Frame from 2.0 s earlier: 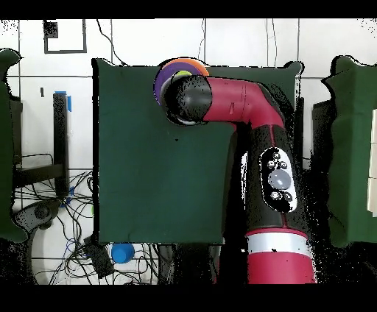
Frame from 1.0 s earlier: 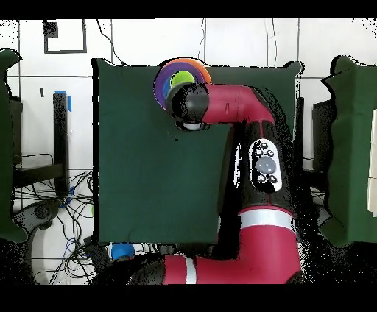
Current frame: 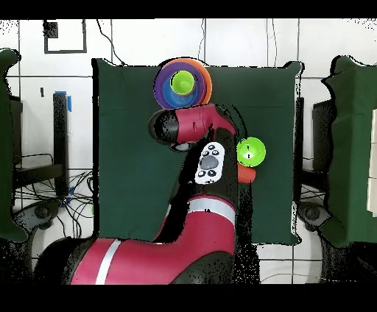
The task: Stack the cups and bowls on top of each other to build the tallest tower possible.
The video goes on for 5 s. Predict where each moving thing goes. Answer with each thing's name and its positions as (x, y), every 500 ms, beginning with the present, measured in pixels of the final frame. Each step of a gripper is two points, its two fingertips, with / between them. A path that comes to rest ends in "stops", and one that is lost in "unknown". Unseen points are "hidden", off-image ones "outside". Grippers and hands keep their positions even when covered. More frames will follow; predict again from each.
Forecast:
gripper: (199, 135)/(210, 136) (205, 136)/(216, 137) (208, 140)/(219, 141) (212, 139)/(222, 141) (217, 137)/(228, 139) (223, 135)/(233, 137) (228, 141)/(239, 143) (230, 148)/(240, 150) (229, 151)/(239, 153) (233, 155)/(243, 157) (236, 158)/(246, 159)

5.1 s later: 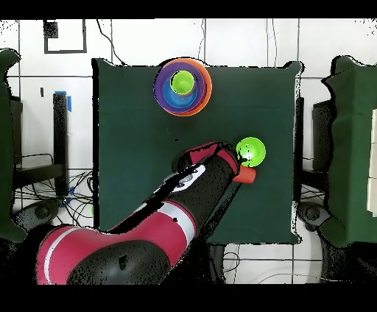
red cup: (242, 173) (242, 173) (242, 178) (242, 182) (240, 182) (240, 181) hidden hidden hidden hidden (217, 151)
green bowl: (251, 152) (251, 152) (251, 152) (251, 152) (251, 152) (251, 152) (252, 148) (253, 144) (251, 144) stops
gripper: (236, 157)/(245, 159) (235, 161)/(245, 162) (235, 167)/(244, 168) (236, 169)/(245, 171) (245, 171)/(245, 171) (245, 171)/(245, 171) (244, 165)/(244, 165) (244, 157)/(244, 157) (237, 152)/(237, 152) (234, 153)/(234, 153) (227, 149)/(227, 149)

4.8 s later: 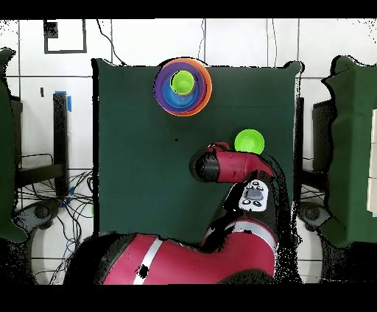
red cup: (218, 152) (215, 150) (209, 143) (202, 139) (197, 136) (196, 136) (197, 138) (200, 148) stops
gripper: (229, 150)/(229, 150) (224, 147)/(224, 147) (220, 143)/(220, 143) (211, 137)/(211, 137) (207, 136)/(207, 136) (207, 135)/(207, 135) (207, 139)/(208, 139) (203, 144)/(214, 147) (205, 145)/(216, 149) (213, 144)/(223, 149) (220, 139)/(231, 145)

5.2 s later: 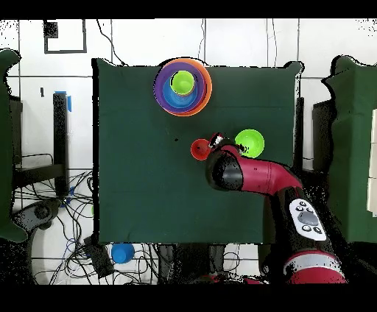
green bowl: (249, 144) (249, 144) (249, 144) hidden hidden (251, 144) (254, 144) (256, 145) (252, 142) (250, 138) (239, 134)
gripper: (223, 134)/(233, 139) (226, 117)/(235, 123) (227, 111)/(237, 117) (238, 119)/(248, 125) (247, 125)/(257, 132) (240, 133)/(249, 139) (237, 134)/(246, 140) (236, 134)/(245, 139) (240, 134)/(240, 134) (240, 130)/(240, 130) (228, 126)/(228, 126)

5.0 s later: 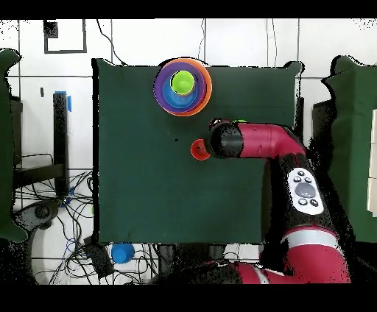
green bowl: (239, 134) hidden (223, 87) (215, 65) hidden (200, 52) hidden (194, 58) (189, 56) (183, 59) (179, 61)
gripper: (228, 127)/(228, 127) (218, 104)/(218, 104) (215, 73)/(215, 73) (203, 45)/(203, 45) (181, 27)/(181, 27) (173, 36)/(173, 36) (179, 50)/(179, 50) (181, 45)/(181, 45) (174, 40)/(174, 40) (168, 51)/(168, 51) (166, 53)/(166, 53)

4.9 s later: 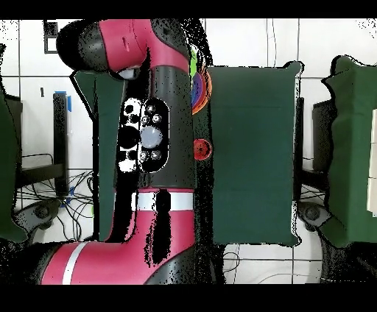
green bowl: (179, 61) (180, 62) (184, 63) (186, 63) (185, 63) (182, 68) (184, 69) (184, 72) (183, 71) (181, 71) (179, 71)
gripper: (167, 53)/(167, 53) (165, 51)/(165, 51) (171, 53)/(171, 53) (176, 54)/(176, 54) (174, 51)/(174, 51) (170, 55)/(170, 55) (167, 62)/(167, 62) (169, 64)/(169, 64) (168, 63)/(168, 63) (165, 62)/(165, 62) (164, 62)/(164, 62)

